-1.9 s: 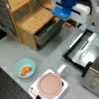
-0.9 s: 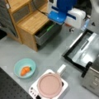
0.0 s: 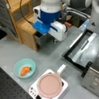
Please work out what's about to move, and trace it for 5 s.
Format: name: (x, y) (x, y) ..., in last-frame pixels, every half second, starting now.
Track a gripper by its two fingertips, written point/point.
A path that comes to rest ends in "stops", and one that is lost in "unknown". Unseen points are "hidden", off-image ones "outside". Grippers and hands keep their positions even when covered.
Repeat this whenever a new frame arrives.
gripper: (44, 34)/(54, 41) (37, 35)/(46, 43) (29, 42)/(38, 50) (22, 48)/(31, 56) (18, 55)/(28, 63) (19, 60)/(28, 68) (20, 62)/(29, 70) (21, 63)/(30, 71) (22, 64)/(30, 72) (21, 65)/(30, 73) (22, 65)/(30, 73)

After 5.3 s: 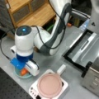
orange toy carrot: (26, 71) (26, 71) (28, 72) (27, 71) (25, 69) (24, 68) (24, 68) (28, 71) (35, 76) (41, 81) (44, 82)
gripper: (22, 65)/(30, 73) (22, 65)/(31, 73) (28, 68)/(32, 71) (29, 68)/(32, 71) (27, 67)/(30, 70) (23, 62)/(27, 65) (24, 62)/(28, 65) (29, 65)/(33, 69) (36, 70)/(40, 74) (43, 75)/(47, 79) (46, 75)/(50, 80)

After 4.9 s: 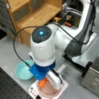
orange toy carrot: (44, 82) (45, 85) (45, 86) (45, 87) (45, 87) (46, 86) stops
gripper: (46, 75)/(49, 80) (46, 78)/(50, 82) (46, 78)/(50, 83) (47, 80)/(50, 84) (46, 79)/(51, 85) (44, 76)/(53, 87) (43, 76)/(53, 87) (42, 74)/(52, 84) (35, 70)/(46, 79) (27, 64)/(38, 71) (22, 60)/(32, 65)

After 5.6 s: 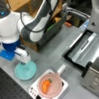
teal bowl: (26, 70) (26, 70) (26, 70) (26, 70) (26, 70) (26, 70) (26, 70) (27, 71) (28, 70) (28, 68) (27, 64)
gripper: (13, 58)/(23, 63) (14, 62)/(24, 67) (16, 66)/(26, 71) (16, 67)/(26, 72) (17, 67)/(26, 73) (17, 67)/(26, 72) (19, 67)/(24, 70) (21, 68)/(22, 68) (21, 67)/(22, 68) (21, 65)/(22, 65) (21, 61)/(21, 61)

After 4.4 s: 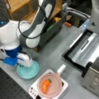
teal bowl: (28, 69) (27, 65) (28, 61) (31, 57) (37, 54) (46, 52) (50, 50) (57, 48) (62, 47) (64, 46) (64, 46)
gripper: (22, 66)/(22, 66) (21, 61)/(21, 62) (22, 59)/(22, 59) (23, 54)/(23, 54) (29, 50)/(30, 50) (39, 49)/(39, 49) (43, 47)/(43, 47) (46, 44)/(47, 44) (55, 42)/(55, 42) (55, 42)/(56, 42) (56, 42)/(56, 42)

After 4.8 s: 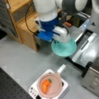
teal bowl: (64, 46) (64, 46) (64, 46) (64, 46) (64, 46) (64, 46) (64, 46) (64, 46) (63, 47) (61, 47) (58, 48)
gripper: (56, 42)/(56, 42) (56, 42)/(56, 42) (56, 42)/(56, 42) (56, 42)/(56, 42) (56, 42)/(56, 42) (56, 42)/(56, 42) (56, 42)/(56, 42) (56, 42)/(56, 42) (55, 42)/(56, 42) (53, 43)/(53, 43) (51, 44)/(51, 44)

